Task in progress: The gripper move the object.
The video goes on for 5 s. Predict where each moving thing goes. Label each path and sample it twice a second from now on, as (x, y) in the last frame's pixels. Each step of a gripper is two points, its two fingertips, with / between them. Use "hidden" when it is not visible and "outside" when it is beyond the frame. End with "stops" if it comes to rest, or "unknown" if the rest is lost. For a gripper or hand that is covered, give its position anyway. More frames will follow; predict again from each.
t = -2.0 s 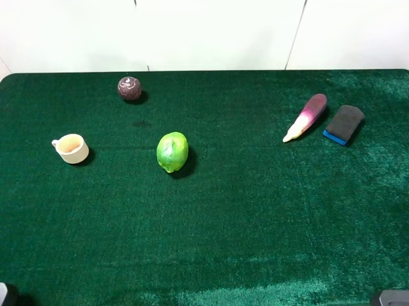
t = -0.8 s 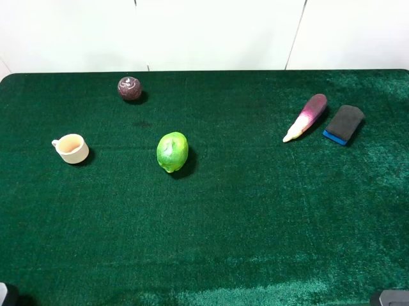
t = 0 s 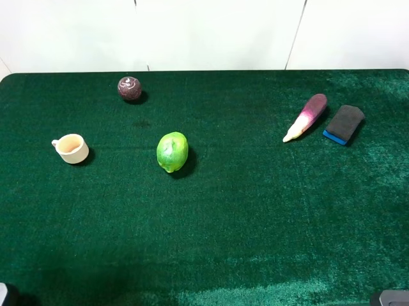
black robot gripper: outside (6, 133)/(4, 129) (27, 136)/(26, 133) (50, 145)/(48, 142) (72, 153)/(71, 148) (82, 161)/(77, 147) (86, 167)/(76, 141) (86, 170)/(76, 143) (83, 167)/(75, 145) (81, 164)/(75, 147) (79, 159)/(73, 142)

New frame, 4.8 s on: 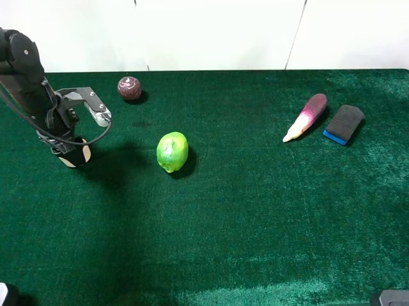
small beige cup: (73, 152) (65, 135) (54, 124) (66, 112) (89, 103) (140, 107) (198, 111) (221, 131) (223, 150) (222, 158) (223, 160)
black robot gripper: (81, 164)/(75, 147) (74, 149)/(68, 131) (68, 137)/(61, 119) (83, 123)/(69, 108) (107, 112)/(87, 99) (156, 119)/(136, 102) (214, 124)/(192, 106) (236, 143)/(214, 125) (238, 160)/(216, 143) (236, 168)/(215, 151) (240, 171)/(212, 152)

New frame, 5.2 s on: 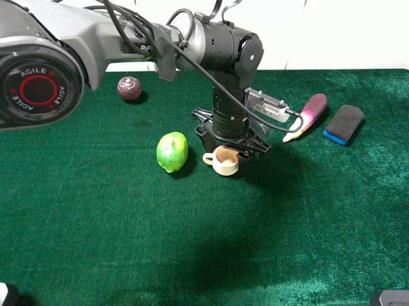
black robot gripper: (242, 171)/(210, 151) (245, 167)/(213, 147) (261, 140)/(224, 117) (257, 106)/(214, 82) (233, 89)/(180, 60) outside outside outside outside outside outside

